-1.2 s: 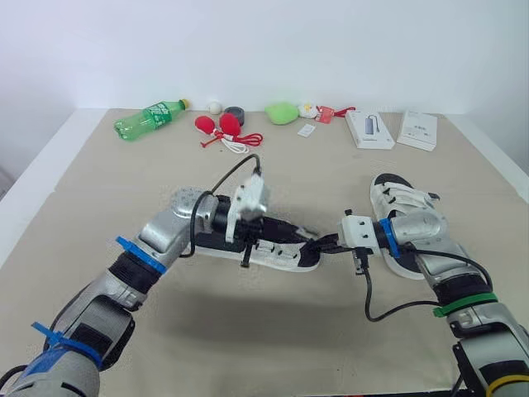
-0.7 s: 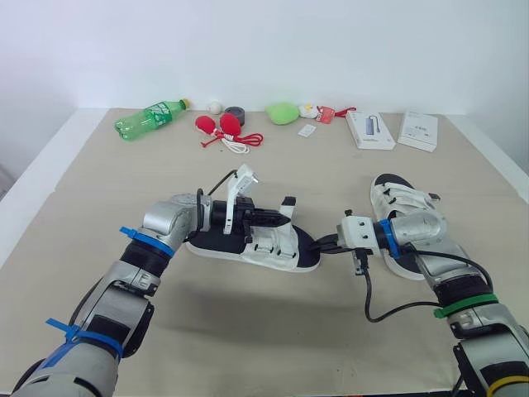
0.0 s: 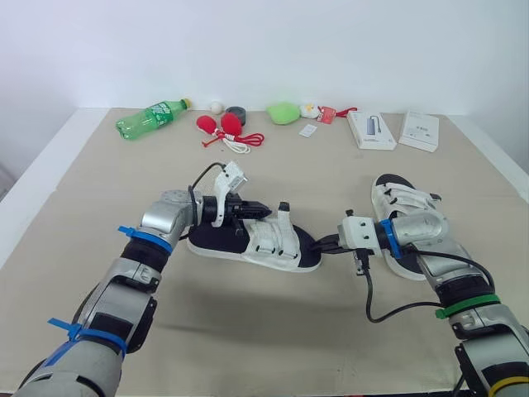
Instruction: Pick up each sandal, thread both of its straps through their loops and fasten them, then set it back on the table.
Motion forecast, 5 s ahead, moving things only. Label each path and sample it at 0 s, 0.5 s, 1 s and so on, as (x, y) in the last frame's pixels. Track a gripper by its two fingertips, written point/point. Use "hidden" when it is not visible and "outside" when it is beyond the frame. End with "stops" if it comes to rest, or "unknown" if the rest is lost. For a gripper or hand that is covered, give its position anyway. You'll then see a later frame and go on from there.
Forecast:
white sandal with black footbed: (254, 245) (254, 245) (253, 246) (252, 250) (252, 252) (252, 253) (252, 254) (252, 254) (252, 254) (260, 246) (221, 221)
left gripper: (271, 210)/(271, 213) (293, 183)/(302, 201) (298, 203)/(302, 214) (292, 215)/(293, 219) (283, 215)/(286, 224) (255, 186)/(262, 207) (236, 197)/(238, 231) (247, 218)/(244, 253) (269, 221)/(264, 249) (271, 222)/(269, 231) (219, 190)/(221, 195)
right gripper: (309, 245)/(311, 249) (309, 245)/(311, 249) (309, 245)/(311, 249) (309, 245)/(311, 249) (309, 245)/(311, 249) (310, 244)/(312, 249) (333, 225)/(333, 244) (346, 217)/(344, 249) (341, 224)/(339, 265) (337, 226)/(336, 267) (334, 215)/(330, 254)

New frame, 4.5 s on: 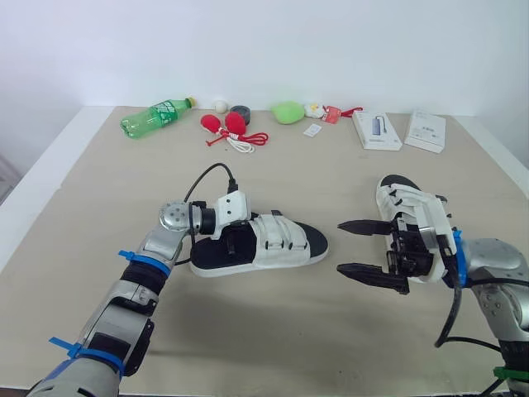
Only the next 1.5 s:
white sandal with black footbed: (260, 246) (221, 221) (192, 202) (199, 205)
left gripper: (271, 222)/(269, 231) (219, 190)/(221, 195) (179, 170)/(189, 174) (190, 199)/(222, 211)
right gripper: (337, 226)/(336, 267) (334, 215)/(330, 254) (331, 208)/(325, 245) (332, 215)/(327, 252)

